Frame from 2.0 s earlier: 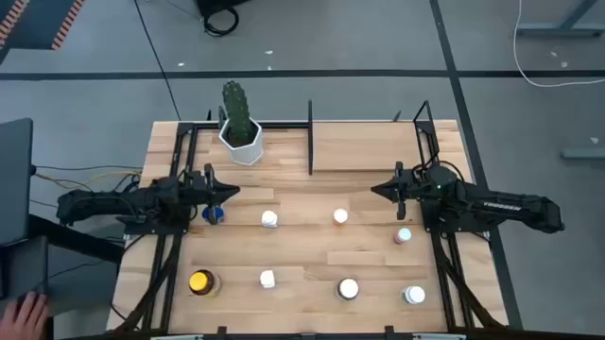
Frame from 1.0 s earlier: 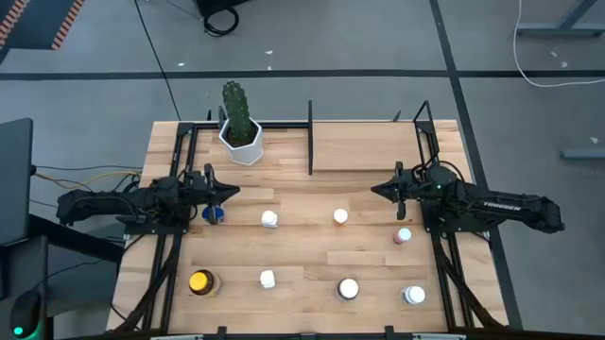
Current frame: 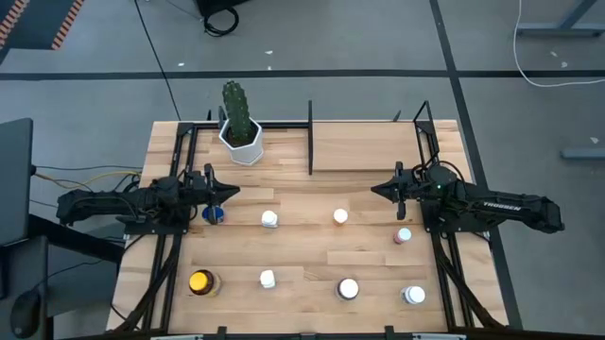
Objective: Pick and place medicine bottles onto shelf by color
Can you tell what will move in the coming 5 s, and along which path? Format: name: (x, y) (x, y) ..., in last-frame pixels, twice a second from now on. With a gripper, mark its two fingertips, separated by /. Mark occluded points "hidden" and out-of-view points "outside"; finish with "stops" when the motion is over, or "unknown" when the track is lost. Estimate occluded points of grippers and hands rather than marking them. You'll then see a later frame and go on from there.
robot's left gripper: (240, 189)/(240, 190) (240, 188)/(240, 190) (228, 168)/(228, 169) (259, 152)/(259, 153) (280, 126)/(280, 128) (278, 167)/(283, 179) (265, 172)/(269, 187) (256, 179)/(258, 199) (223, 189)/(227, 210) (207, 201)/(207, 222) (209, 204)/(208, 224)
robot's right gripper: (371, 189)/(371, 188) (371, 189)/(371, 188) (371, 189)/(371, 188) (371, 185)/(371, 184) (379, 171)/(379, 170) (385, 153)/(384, 153) (389, 123)/(389, 123) (374, 181)/(375, 176) (369, 192)/(373, 179) (366, 196)/(371, 182) (365, 197)/(371, 184)

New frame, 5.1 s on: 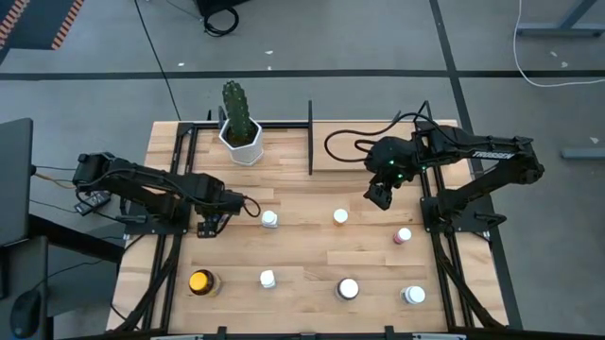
blue-capped bottle: hidden hidden (241, 207) (275, 183) (310, 178) (320, 185) hidden hidden (315, 195) stops
robot's left gripper: (210, 204)/(209, 224) (212, 207)/(212, 222) (228, 202)/(229, 215) (266, 170)/(269, 184) (306, 169)/(308, 183) (312, 181)/(313, 193) (316, 186)/(317, 197) (314, 186)/(314, 202) (299, 172)/(300, 191) (270, 166)/(272, 185) (243, 182)/(248, 200)
robot's right gripper: (365, 197)/(371, 185) (365, 197)/(371, 184) (366, 191)/(372, 177) (375, 188)/(382, 175) (396, 182)/(403, 171) (399, 183)/(405, 171) (398, 184)/(405, 171) (398, 184)/(405, 171) (376, 188)/(380, 174) (334, 194)/(335, 177) (316, 204)/(316, 188)

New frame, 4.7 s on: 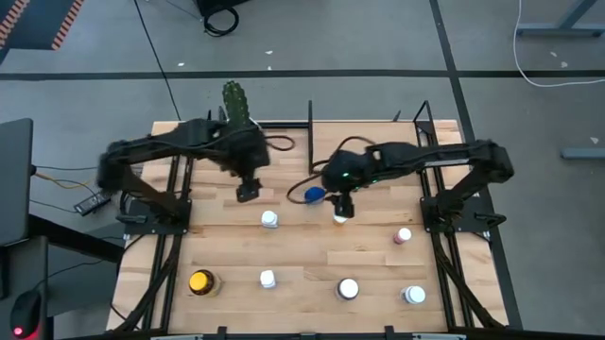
blue-capped bottle: (315, 195) (315, 195) (315, 195) (315, 195) (315, 195) (316, 195) (315, 195) (317, 194) (328, 182) (334, 149) (337, 121)
robot's left gripper: (258, 169)/(261, 188) (236, 190)/(242, 207) (234, 196)/(241, 213) (234, 195)/(242, 211) stops
robot's right gripper: (325, 200)/(325, 183) (314, 203)/(313, 188) (314, 199)/(313, 184) (315, 202)/(313, 188) (312, 200)/(311, 183) (320, 206)/(319, 188) (317, 204)/(316, 188) (316, 201)/(317, 190) (333, 186)/(335, 175) (339, 147)/(346, 138) (338, 126)/(346, 119)

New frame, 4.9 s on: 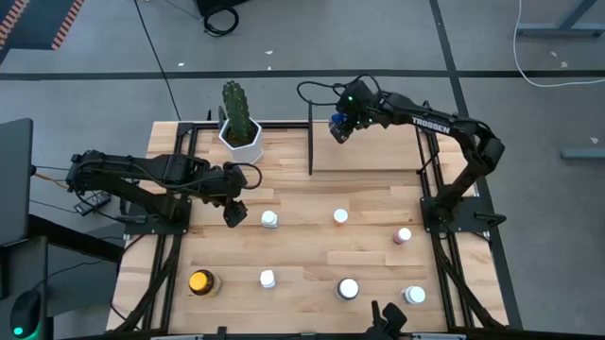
blue-capped bottle: (338, 122) (333, 118) (328, 116) (326, 120) stops
robot's left gripper: (238, 195)/(247, 210) (238, 195)/(247, 210) (238, 195)/(247, 210) (238, 195)/(247, 210) (238, 195)/(247, 210) (238, 192)/(248, 207) (242, 189)/(251, 205) (243, 189)/(252, 205) (246, 198)/(253, 215) (245, 206)/(251, 224) (245, 206)/(251, 224)
robot's right gripper: (338, 127)/(346, 120) (327, 121)/(335, 114) (328, 122)/(336, 115) (325, 122)/(333, 115) (323, 126)/(333, 118) (334, 121)/(345, 112) (338, 164)/(348, 152) (336, 201)/(349, 192) (339, 221)/(356, 212) (335, 217)/(355, 211) (332, 216)/(352, 211)

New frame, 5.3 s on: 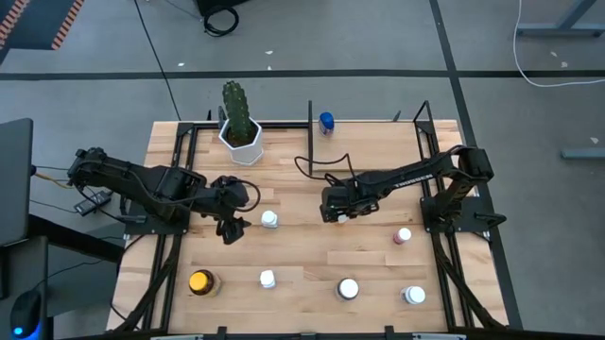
orange bottle with white cap: (341, 217) (341, 216) (339, 214) hidden hidden hidden hidden hidden (328, 156) stops
robot's left gripper: (245, 206)/(251, 224) (245, 206)/(251, 224) (245, 206)/(251, 224) (244, 206)/(250, 224) (244, 206)/(252, 222) (245, 202)/(254, 217) (245, 201)/(255, 216) (245, 199)/(255, 214) stops
robot's right gripper: (333, 217)/(352, 213) (334, 218)/(348, 216) (331, 216)/(344, 213) (324, 170)/(335, 165) (331, 148)/(340, 140) (329, 151)/(337, 142) (327, 156)/(334, 147) (324, 158)/(332, 150) (324, 157)/(334, 147) (323, 152)/(333, 142) (326, 147)/(337, 137)

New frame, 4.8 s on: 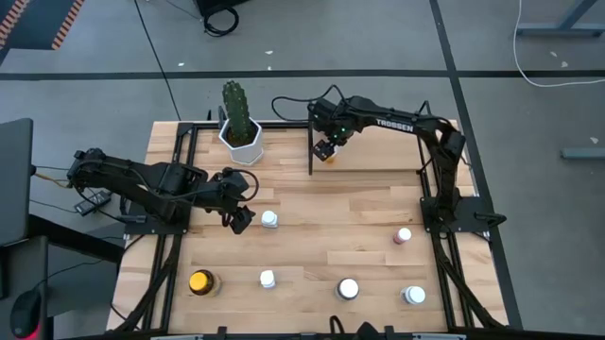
robot's left gripper: (245, 199)/(255, 214) (241, 186)/(247, 205) (241, 192)/(242, 211) (225, 203)/(228, 221) (216, 200)/(220, 215) stops
robot's right gripper: (325, 152)/(336, 142) (329, 148)/(339, 137) (310, 179)/(318, 164) (283, 199)/(287, 180) (269, 216)/(271, 198) (268, 214)/(271, 197) (264, 218)/(266, 200) (266, 227)/(268, 209) (265, 225)/(268, 207) stops

